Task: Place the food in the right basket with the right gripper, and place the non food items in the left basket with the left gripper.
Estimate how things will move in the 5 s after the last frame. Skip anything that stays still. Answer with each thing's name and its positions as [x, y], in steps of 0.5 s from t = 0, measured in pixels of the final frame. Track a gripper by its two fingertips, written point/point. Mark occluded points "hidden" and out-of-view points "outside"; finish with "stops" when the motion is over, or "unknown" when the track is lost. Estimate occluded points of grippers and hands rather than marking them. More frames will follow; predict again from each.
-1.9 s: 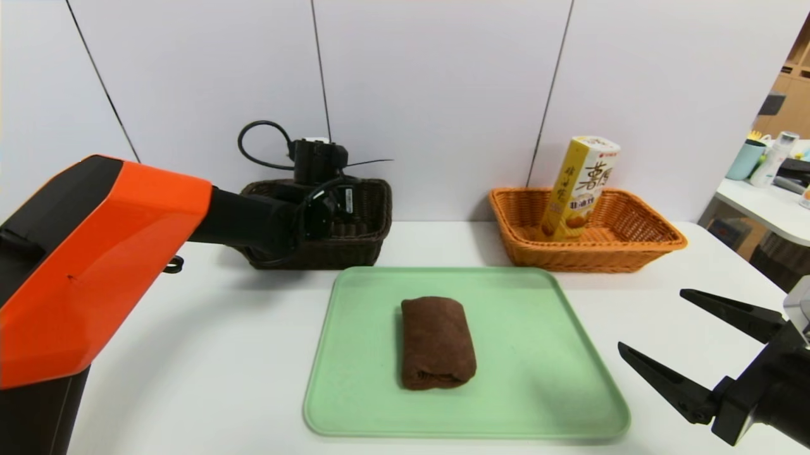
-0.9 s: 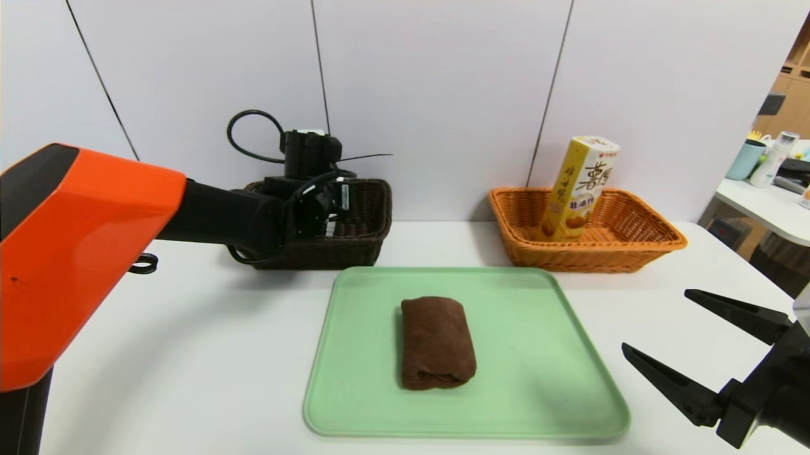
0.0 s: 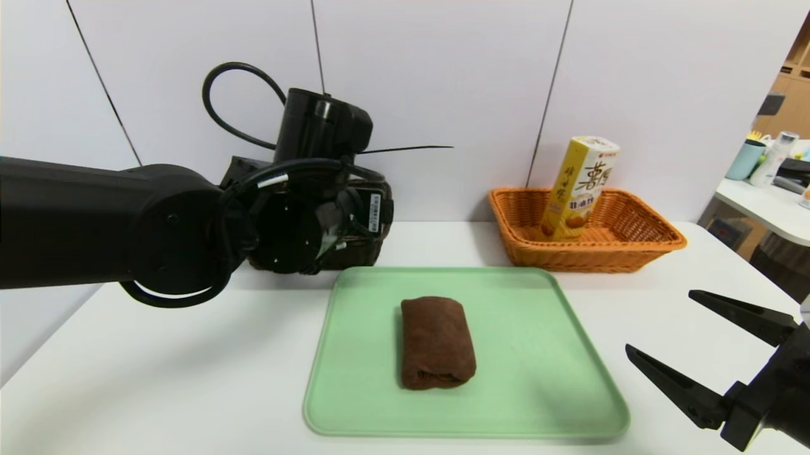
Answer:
rolled brown towel: [437, 343] [437, 343] [437, 343] [437, 343] [437, 343] [437, 343] [437, 343] [435, 342] [425, 326] [395, 271] [365, 217]
robot's left gripper: [316, 199]/[380, 205] [337, 256]/[413, 266] [349, 294]/[430, 308] [377, 299]/[457, 306] [395, 321]/[470, 325] [401, 327]/[472, 330] [399, 329]/[466, 330] [402, 330]/[450, 331] [421, 329]/[436, 329] [432, 311]/[449, 311] [390, 234]/[409, 234]
robot's right gripper: [634, 353]/[697, 301] [641, 356]/[705, 304] [646, 358]/[711, 306] [647, 361]/[711, 308] [647, 363]/[711, 310] [653, 365]/[718, 310] [655, 368]/[720, 313] stops

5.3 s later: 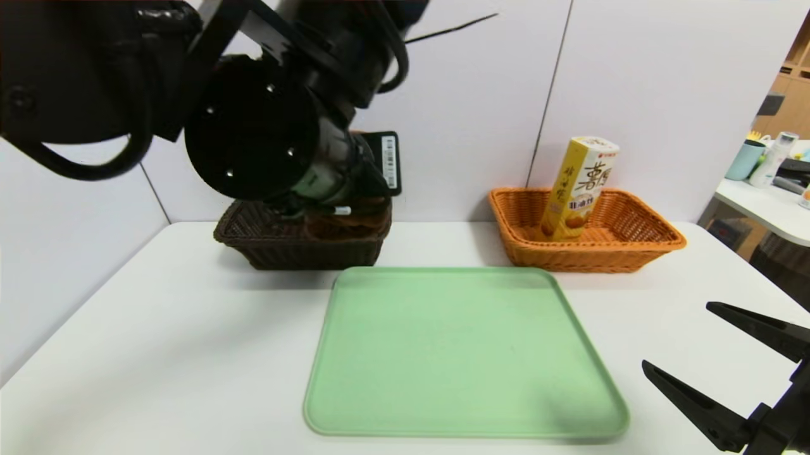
rolled brown towel: [349, 188] [305, 139] [290, 138] [295, 173] [296, 197] [300, 211] [303, 213] stops
robot's left gripper: [346, 187]/[366, 186] [293, 130]/[310, 129] [282, 138]/[297, 137] [288, 173]/[300, 171] [291, 197]/[303, 196] [288, 206]/[309, 203] [279, 206]/[319, 202] [260, 201]/[312, 195] [201, 213]/[271, 206] [114, 248]/[204, 242] outside/[103, 312]
robot's right gripper: [653, 370]/[717, 314] [650, 367]/[714, 312] [644, 368]/[707, 313] [642, 368]/[704, 313] [642, 368]/[704, 313] [641, 368]/[704, 313] [640, 369]/[702, 313] [637, 364]/[700, 310] [638, 358]/[703, 308] [650, 347]/[725, 305] [705, 328]/[798, 301]

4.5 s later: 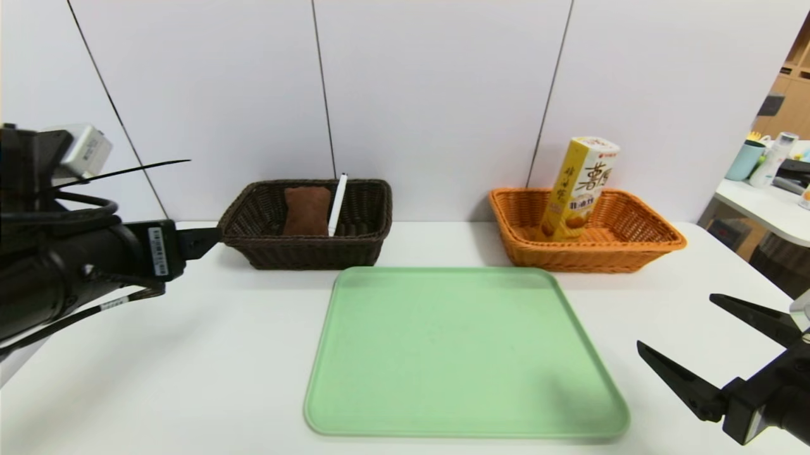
robot's left gripper: [120, 246]/[209, 240] [2, 311]/[111, 307] outside outside outside outside outside outside outside outside outside
robot's right gripper: [648, 349]/[722, 305] [699, 329]/[792, 300] [795, 351]/outside outside outside stops

